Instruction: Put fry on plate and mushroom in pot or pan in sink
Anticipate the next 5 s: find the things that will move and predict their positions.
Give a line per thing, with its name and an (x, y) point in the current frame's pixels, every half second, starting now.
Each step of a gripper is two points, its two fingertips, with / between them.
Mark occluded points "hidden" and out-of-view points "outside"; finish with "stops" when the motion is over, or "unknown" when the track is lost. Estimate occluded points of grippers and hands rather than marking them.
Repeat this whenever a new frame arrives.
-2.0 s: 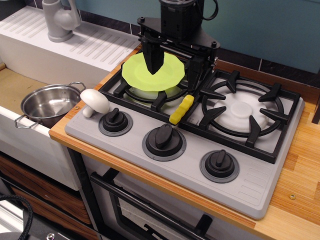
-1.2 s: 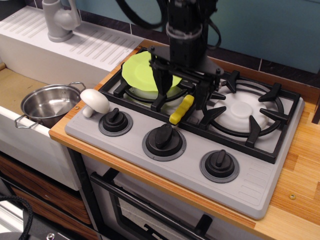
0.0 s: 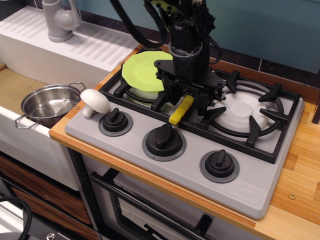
yellow toy fry: (181, 110) (184, 110) (176, 99) (167, 87) (154, 60) (145, 50) (146, 58) stops
black robot gripper: (174, 104)/(201, 116) (182, 104)/(196, 110) (174, 92)/(188, 99) (165, 81)/(180, 87) (154, 55)/(166, 60) (144, 43)/(156, 49) (142, 54)/(167, 65) (142, 39)/(169, 52) (129, 32)/(155, 46) (123, 40)/(150, 54) (109, 52)/(138, 67)

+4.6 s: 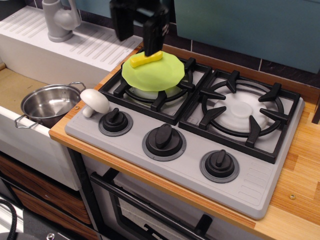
white toy mushroom: (94, 103) (94, 103) (94, 103) (94, 103) (94, 103) (94, 103) (90, 101) (90, 100) (90, 99) (77, 88) (64, 77)
black robot gripper: (122, 41)/(149, 56) (106, 55)/(135, 70) (89, 68)/(121, 83) (80, 80)/(113, 94) (75, 89)/(109, 103) (78, 92)/(109, 105) (72, 99)/(103, 112) (69, 107)/(101, 117) (71, 107)/(102, 116) (61, 96)/(89, 105) (50, 85)/(76, 93)

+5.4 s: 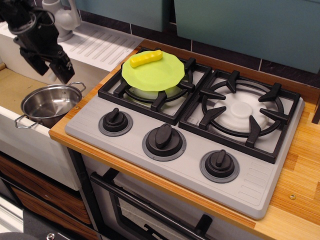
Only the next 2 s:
white toy mushroom: (54, 68) (58, 92) (59, 97) stops
black robot gripper: (42, 76)/(66, 84) (37, 91)/(63, 99) (39, 80)/(68, 90) (34, 59)/(63, 69) (29, 37)/(58, 49)

